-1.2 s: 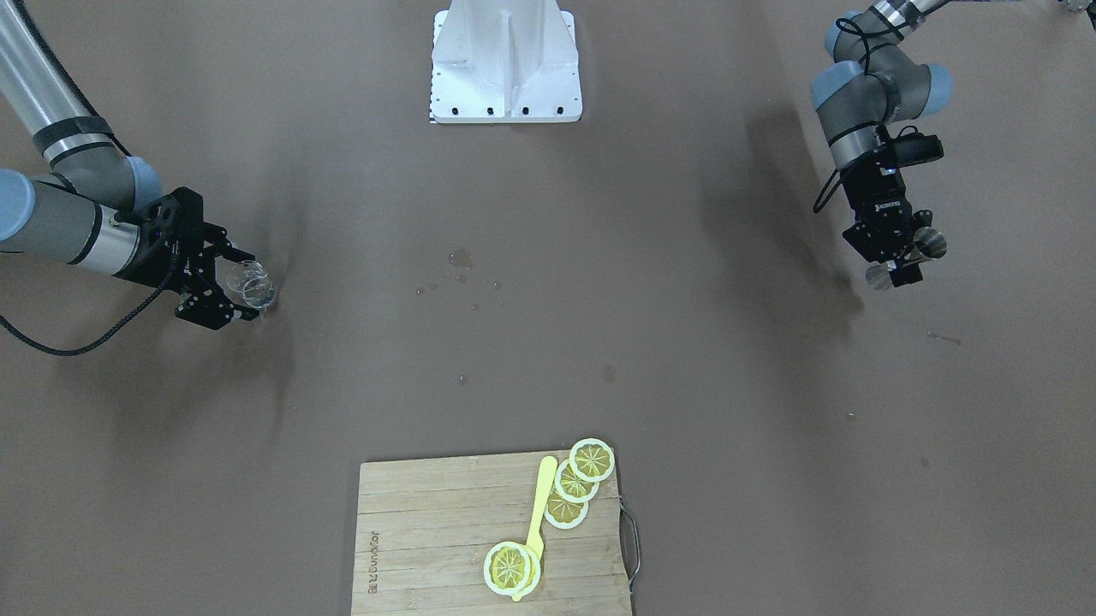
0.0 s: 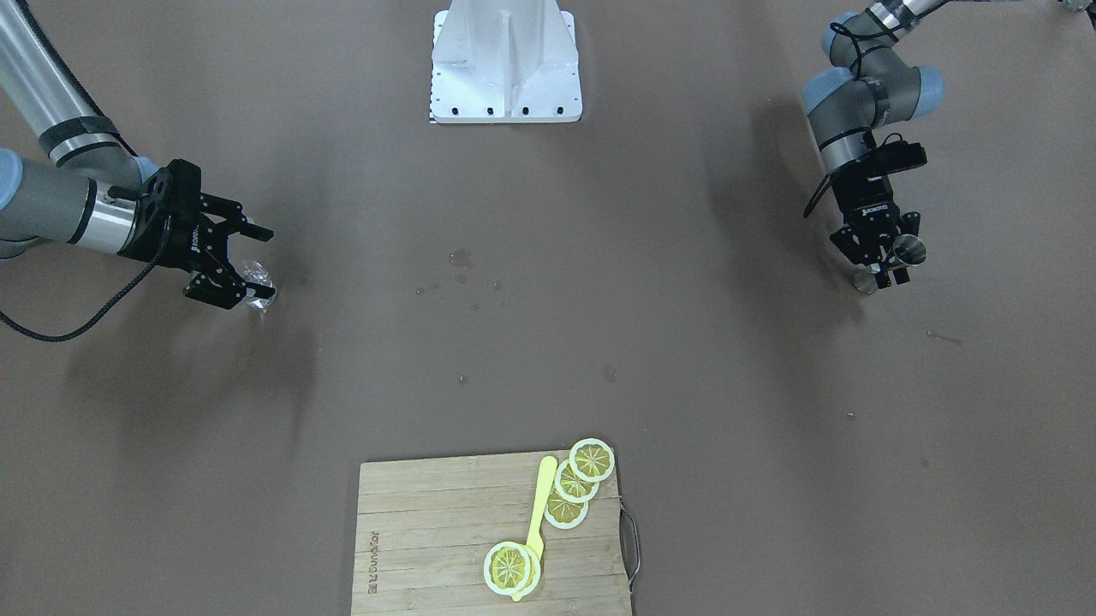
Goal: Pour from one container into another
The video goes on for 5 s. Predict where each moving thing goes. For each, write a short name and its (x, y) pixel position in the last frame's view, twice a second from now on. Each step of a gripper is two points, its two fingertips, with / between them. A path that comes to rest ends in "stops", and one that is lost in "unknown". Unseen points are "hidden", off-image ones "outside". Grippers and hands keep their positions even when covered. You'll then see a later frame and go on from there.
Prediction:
robot's left gripper: (902, 285)/(887, 289) (913, 275)/(870, 286) (912, 248)/(859, 257) (922, 224)/(869, 229) (943, 206)/(888, 212) (918, 209)/(861, 221) (894, 266)/(824, 284) (1024, 389)/(932, 401) outside outside outside
robot's right gripper: (273, 240)/(274, 293) (291, 260)/(278, 318) (294, 301)/(247, 368) (197, 397)/(100, 460) (52, 450)/outside outside outside outside outside stops

